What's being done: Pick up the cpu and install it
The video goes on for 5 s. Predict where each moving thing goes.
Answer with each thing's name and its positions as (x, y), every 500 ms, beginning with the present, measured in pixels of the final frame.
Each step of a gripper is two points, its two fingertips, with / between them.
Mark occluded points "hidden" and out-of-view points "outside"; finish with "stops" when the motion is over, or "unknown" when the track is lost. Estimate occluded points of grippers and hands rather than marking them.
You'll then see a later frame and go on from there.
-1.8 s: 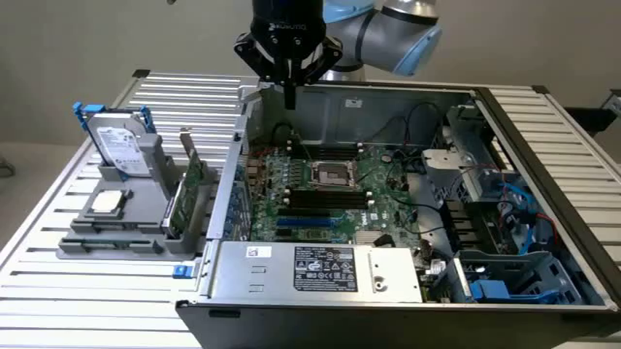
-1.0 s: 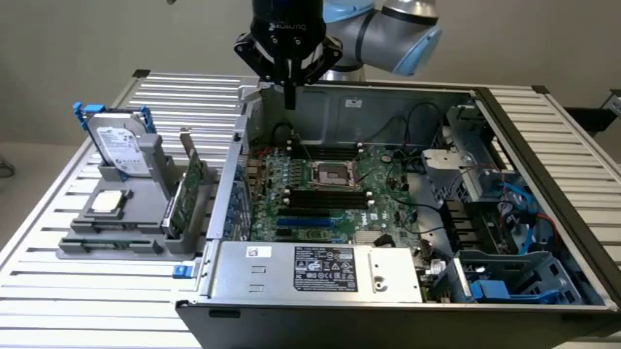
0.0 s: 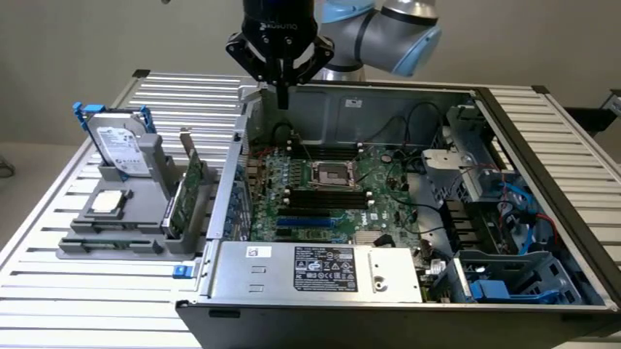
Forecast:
gripper: (284, 105)/(283, 105) (267, 104)/(267, 104) (251, 104)/(250, 104) (234, 103)/(234, 103) (217, 103)/(217, 103) (201, 104)/(200, 104) (184, 104)/(184, 104) (167, 103)/(167, 103) (151, 104)/(151, 104) (135, 105)/(134, 105) (119, 107)/(119, 107)

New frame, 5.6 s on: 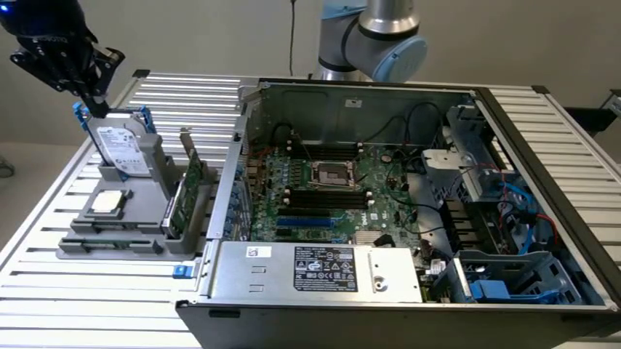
gripper: (103, 113)/(102, 113) (94, 121)/(94, 121) (88, 131)/(87, 130) (82, 139)/(81, 139) (80, 143)/(80, 142) (79, 144)/(78, 144) (77, 145)/(77, 145) (77, 145)/(77, 145) (77, 145)/(77, 145) (79, 144)/(78, 143) (85, 136)/(85, 136)

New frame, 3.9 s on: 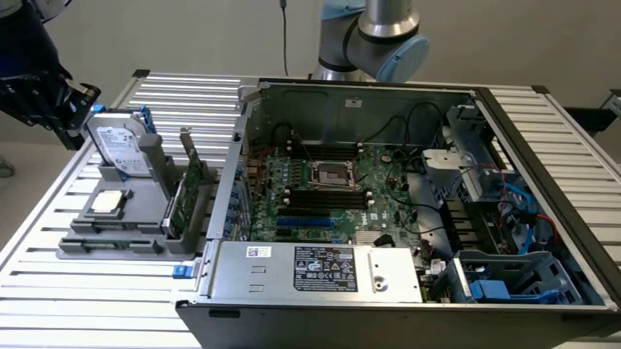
gripper: (77, 145)/(77, 145) (77, 145)/(77, 144) (84, 137)/(84, 137) (81, 131)/(80, 131) (75, 131)/(74, 131) (75, 131)/(74, 131) (75, 131)/(74, 131) (75, 131)/(73, 131) (83, 131)/(65, 130) (87, 132)/(60, 130) (89, 137)/(62, 136)

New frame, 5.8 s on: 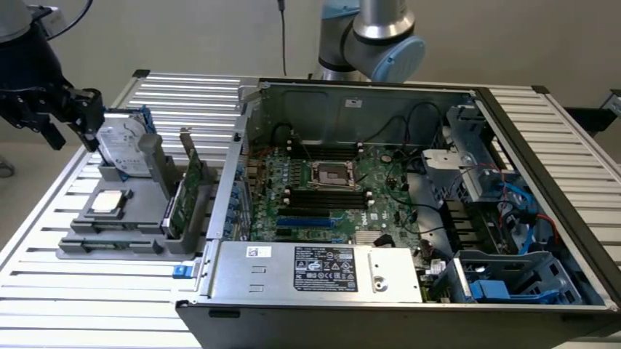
gripper: (93, 147)/(61, 145) (93, 155)/(62, 154) (93, 164)/(62, 162) (98, 170)/(67, 168) (105, 175)/(74, 174) (107, 179)/(77, 178) (110, 183)/(79, 182) (114, 186)/(76, 184) (112, 189)/(74, 187) (115, 192)/(78, 190) (117, 194)/(81, 192)

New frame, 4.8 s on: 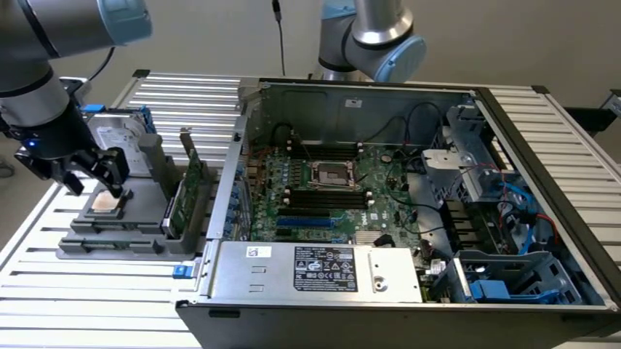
gripper: (116, 193)/(80, 191) (119, 194)/(83, 192) (122, 196)/(87, 194) (122, 199)/(87, 197) (122, 200)/(87, 198) (121, 201)/(86, 198) (122, 201)/(87, 199) stops

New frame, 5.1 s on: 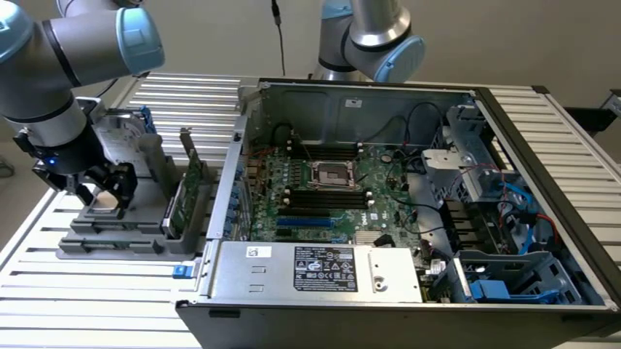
square silver CPU: (107, 201) (107, 201) (107, 201) (107, 201) (107, 201) (106, 200) (103, 196) (99, 190) (94, 182) (92, 173) (93, 162)
gripper: (124, 204)/(90, 202) (122, 204)/(93, 202) (121, 204)/(93, 202) (120, 204)/(94, 203) (120, 204)/(94, 203) (120, 204)/(94, 202) (118, 201)/(92, 199) (114, 194)/(87, 193) (109, 186)/(81, 184) (108, 177)/(80, 175) (110, 167)/(80, 165)

